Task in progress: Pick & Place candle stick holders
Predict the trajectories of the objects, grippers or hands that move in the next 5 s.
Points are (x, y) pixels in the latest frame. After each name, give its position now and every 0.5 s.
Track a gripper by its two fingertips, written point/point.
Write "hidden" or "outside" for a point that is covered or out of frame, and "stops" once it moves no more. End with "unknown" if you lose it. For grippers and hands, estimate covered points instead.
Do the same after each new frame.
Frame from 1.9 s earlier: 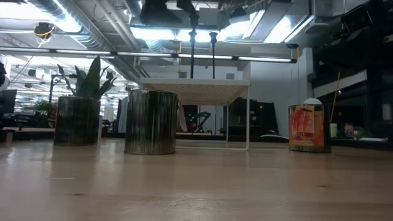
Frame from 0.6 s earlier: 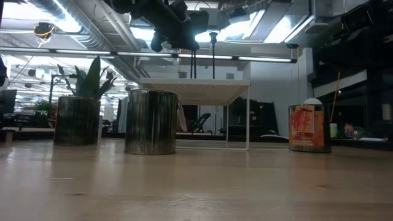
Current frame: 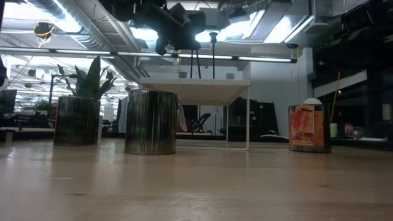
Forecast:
tall black candlestick holder: (196, 48) (198, 54) (200, 57) stops
robot's left gripper: (199, 48)/(199, 48) (202, 56)/(202, 56) (201, 56)/(202, 56) (199, 57)/(205, 55) (195, 53)/(207, 51) (191, 36)/(202, 31) (196, 31)/(208, 25) (198, 29)/(210, 22) (204, 17)/(215, 9) (201, 14)/(211, 5) (201, 14)/(211, 5)

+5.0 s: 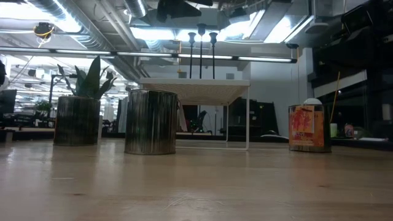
robot's left gripper: (201, 14)/(211, 5) (205, 11)/(215, 0) (208, 9)/outside (208, 9)/outside (213, 12)/outside (204, 27)/(205, 11) (185, 25)/(185, 14) (171, 43)/(181, 18) (168, 62)/(184, 41) (169, 76)/(176, 62) (161, 91)/(162, 85)

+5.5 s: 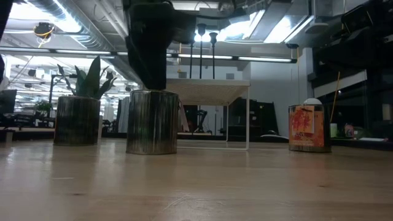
robot's left gripper: (155, 100)/(160, 93) (152, 103)/(157, 92) (154, 102)/(161, 89) (158, 101)/(167, 87) (165, 99)/(167, 84) (168, 98)/(175, 80) (167, 95)/(177, 74) (162, 96)/(161, 82) (162, 96)/(157, 78) (162, 99)/(156, 78) (169, 96)/(166, 73)

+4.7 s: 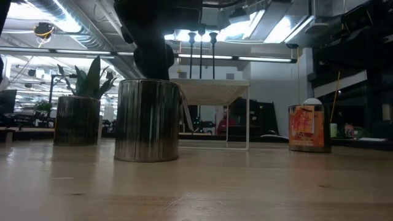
shiny metal can with paper tag: (147, 120) (147, 120) (144, 120) (136, 120) (134, 120) (138, 117) (165, 87) (204, 46) (213, 42) (186, 60) (179, 66)
robot's left gripper: (166, 97)/(161, 76) (171, 95)/(169, 71) (171, 95)/(169, 71) (145, 99)/(126, 83) (146, 101)/(127, 90) (139, 118)/(127, 112) (158, 99)/(158, 84) (200, 48)/(212, 19) (203, 54)/(217, 36) (174, 66)/(186, 58) (170, 69)/(183, 63)

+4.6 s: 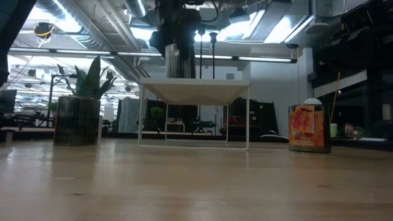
shiny metal can with paper tag: (181, 64) (179, 66) (179, 67) (179, 69) (180, 72) stops
robot's left gripper: (172, 67)/(185, 60) (170, 68)/(183, 63) (170, 69)/(183, 63) (169, 69)/(185, 63) (168, 68)/(184, 63) (160, 55)/(175, 48) (142, 45)/(151, 36) (122, 43)/(127, 31) (96, 66)/(101, 60) (72, 71)/(97, 70) (52, 81)/(88, 87)

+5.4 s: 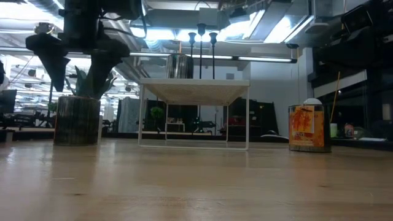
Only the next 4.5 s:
shiny metal can: (77, 121) (77, 121) (76, 121) (80, 122) (80, 121) (85, 115) (102, 91) (133, 49) (176, 18) (204, 20)
robot's left gripper: (61, 91)/(96, 94) (68, 92)/(102, 96) (62, 103)/(97, 108) (66, 116)/(101, 118) (67, 116)/(98, 118) (67, 116)/(98, 116) (84, 98)/(117, 89) (119, 54)/(151, 32) (159, 26)/outside (195, 25)/outside

